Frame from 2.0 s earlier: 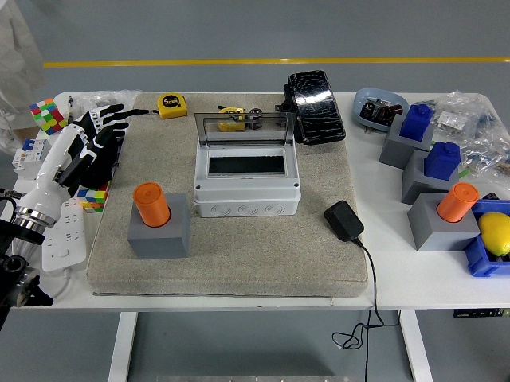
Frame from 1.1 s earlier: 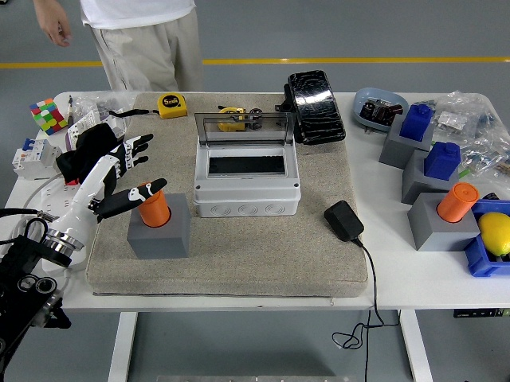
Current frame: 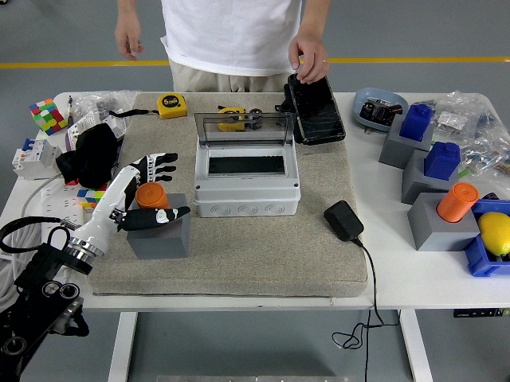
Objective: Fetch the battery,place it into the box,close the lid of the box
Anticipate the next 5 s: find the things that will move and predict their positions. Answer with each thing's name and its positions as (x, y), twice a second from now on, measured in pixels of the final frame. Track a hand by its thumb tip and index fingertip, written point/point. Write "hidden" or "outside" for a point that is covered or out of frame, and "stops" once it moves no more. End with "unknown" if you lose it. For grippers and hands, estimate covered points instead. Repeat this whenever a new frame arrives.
orange cylindrical battery: (153, 206) (153, 205) (153, 205) (153, 205) (153, 205) (152, 205) (153, 204) (155, 199) (175, 181) (228, 177) (248, 163)
left robot hand: (189, 209)/(177, 156) (187, 206)/(174, 153) (186, 208)/(172, 159) (190, 208)/(176, 165) (190, 206)/(177, 173) (190, 200)/(174, 184) (191, 195)/(172, 191) (194, 189)/(174, 185) (216, 181)/(198, 168) (261, 197)/(257, 166) (278, 185)/(279, 152)
human hand on the left: (139, 50)/(134, 60) (173, 40)/(168, 48) (168, 46)/(162, 55) (168, 50)/(164, 59) (169, 49)/(164, 58) (184, 63)/(183, 80) (207, 121)/(186, 154) (218, 129)/(196, 159) stops
human hand on the right: (296, 66)/(300, 77) (296, 110)/(312, 122) (289, 113)/(312, 130) (282, 112)/(309, 132) (281, 112)/(308, 132) (281, 124)/(308, 153) (282, 128)/(301, 163) stops

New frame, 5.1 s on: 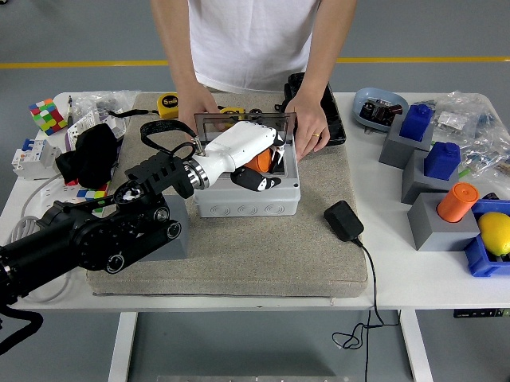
orange cylindrical battery: (251, 159) (246, 157) (246, 155) (245, 155) (241, 163) (242, 169) stops
transparent box lid: (245, 128) (245, 127) (245, 127) (245, 127) (245, 127) (245, 125) (245, 125) (245, 125) (244, 128) (244, 141) (246, 160)
left robot hand: (280, 181)/(281, 149) (273, 177)/(277, 145) (273, 175)/(277, 143) (273, 175)/(279, 142) (277, 176)/(292, 135) (290, 178)/(304, 126) (299, 148)/(305, 92) (280, 134)/(268, 89) (282, 142)/(266, 105) (275, 160)/(258, 128) (266, 171)/(253, 143)
human hand on the left: (220, 127)/(197, 159) (220, 127)/(197, 159) (220, 127)/(197, 159) (220, 127)/(197, 159) (221, 127)/(197, 159) (221, 127)/(197, 159) (219, 127)/(196, 159) (215, 127)/(194, 158) (209, 125)/(192, 151) (205, 126)/(190, 143) (202, 127)/(191, 140)

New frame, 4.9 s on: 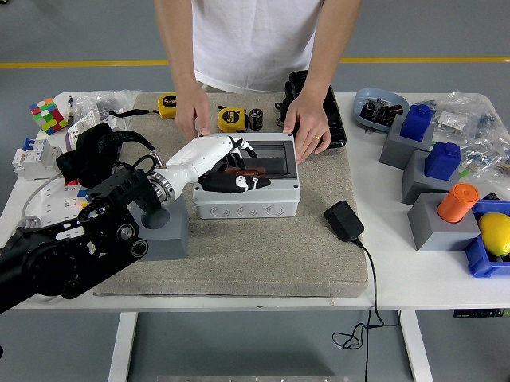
left robot hand: (269, 181)/(256, 155) (252, 129)/(240, 96) (155, 76)/(143, 53) (108, 74)/(89, 49) (84, 66)/(67, 43) (78, 65)/(61, 44) (75, 61)/(58, 40) (84, 61)/(69, 40) (86, 72)/(71, 53) (89, 78)/(75, 60) (94, 83)/(80, 64)
right robot hand: outside outside outside (457, 376)/(465, 380) (450, 365)/(459, 380) (445, 365)/(454, 380) (443, 360)/(450, 379) (443, 356)/(450, 375) (445, 363)/(452, 380) (446, 365)/(454, 380) (448, 367)/(456, 380)
human hand on the left: (205, 132)/(194, 142) (191, 107)/(182, 132) outside outside outside outside outside outside outside outside outside
human hand on the right: (287, 132)/(299, 162) (289, 127)/(300, 156) (111, 26)/(114, 44) outside outside outside outside outside outside outside outside

